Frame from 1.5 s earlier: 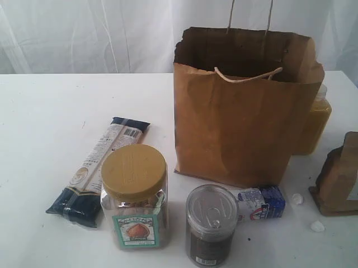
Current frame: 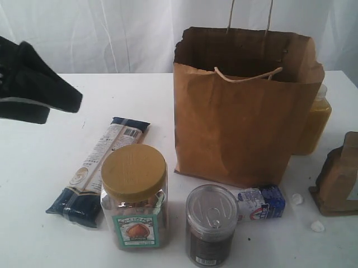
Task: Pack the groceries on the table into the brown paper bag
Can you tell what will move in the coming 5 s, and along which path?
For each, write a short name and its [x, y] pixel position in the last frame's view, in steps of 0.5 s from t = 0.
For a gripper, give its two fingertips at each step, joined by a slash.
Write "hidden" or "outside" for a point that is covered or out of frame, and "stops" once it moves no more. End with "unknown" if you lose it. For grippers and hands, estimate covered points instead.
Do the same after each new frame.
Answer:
clear nut jar with gold lid: [135, 197] [135, 197] [135, 197] [135, 197] [135, 197] [135, 197] [135, 197] [135, 197] [139, 199] [136, 198] [124, 163]
robot's left gripper: [49, 119]/[86, 99] [93, 129]/[134, 139] [92, 132]/[133, 143] [95, 130]/[143, 142] [107, 144]/[150, 172] [110, 143]/[152, 173] [117, 150]/[158, 181] [116, 152]/[155, 188] [121, 153]/[159, 195] [123, 161]/[161, 202] [106, 132]/[140, 176]

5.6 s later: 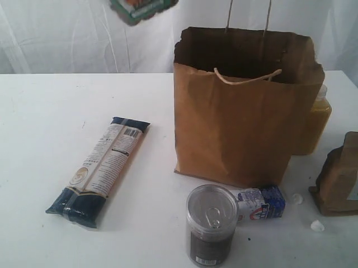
clear nut jar with gold lid: [131, 0] [199, 0] [223, 28] [230, 54] [226, 79] [215, 95] hidden [205, 112] hidden hidden hidden
brown paper bag: [244, 107] [244, 107] [244, 107] [243, 107] [241, 107] [233, 108] [227, 109] [225, 110] stops
robot's left gripper: outside outside outside [204, 23]/[253, 43] [208, 54]/[251, 77] [194, 71]/[236, 93] [183, 85]/[224, 108] [187, 89]/[231, 108] [187, 88]/[234, 105] [190, 84]/[237, 102] [185, 86]/[231, 102]

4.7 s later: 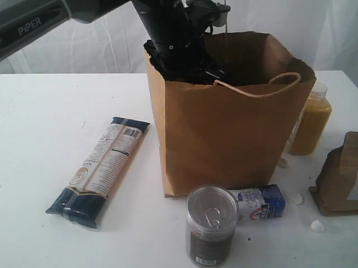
robot's left gripper: [183, 88]/[229, 104] [187, 87]/[234, 102] [193, 84]/[241, 98] [194, 61]/[243, 77] [195, 61]/[242, 77] [195, 60]/[242, 78] [193, 59]/[239, 78] [194, 60]/[241, 78] [189, 64]/[233, 85] [194, 57]/[240, 77] [193, 57]/[239, 76]
robot's right gripper: outside outside outside outside [263, 12]/[263, 12] [244, 20]/[244, 20] [233, 40]/[233, 40] [226, 9]/[226, 9] [212, 54]/[212, 54] [227, 11]/[227, 11] outside

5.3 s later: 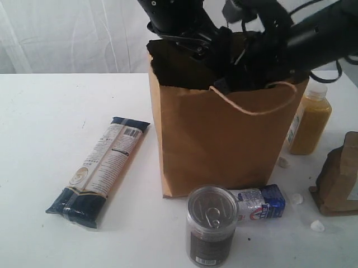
robot's left gripper: [188, 50]/[233, 70] [187, 41]/[235, 60] outside outside outside outside outside outside outside stops
robot's right gripper: [215, 84]/[215, 84] [229, 8]/[229, 8] outside outside outside outside outside outside outside outside outside

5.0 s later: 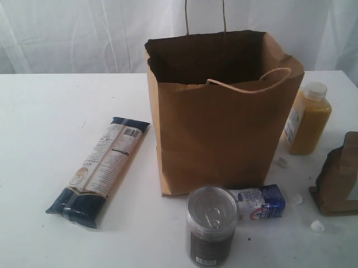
dark can with pull-tab lid: [211, 226] [211, 226] [211, 226] [211, 226] [211, 226] [211, 226] [210, 225] [207, 225] [203, 225] [197, 224] [196, 224]
robot's left gripper: outside outside [233, 7]/[311, 49] [178, 122]/[243, 206] [183, 196]/[247, 258] [189, 192]/[246, 251] [198, 190]/[252, 248] [204, 188]/[253, 247] [209, 184]/[254, 245] [204, 183]/[242, 234] [184, 168]/[228, 230]

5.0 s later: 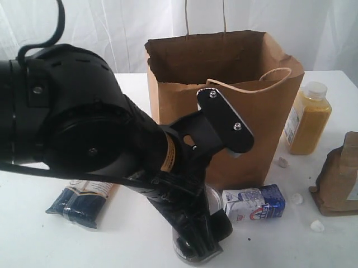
dark can with pull-tab lid: [196, 224] [196, 224] [197, 224] [197, 225] [197, 202] [196, 163] [174, 86] [187, 18] [208, 16] [223, 36] [234, 49]
robot's left gripper: [184, 168]/[228, 230] [183, 166]/[229, 227] [184, 186]/[228, 244] [187, 195]/[228, 253] [189, 201]/[224, 249] [186, 141]/[232, 185] [133, 52]/[186, 98] outside outside [201, 18]/[246, 36] [219, 43]/[260, 61]

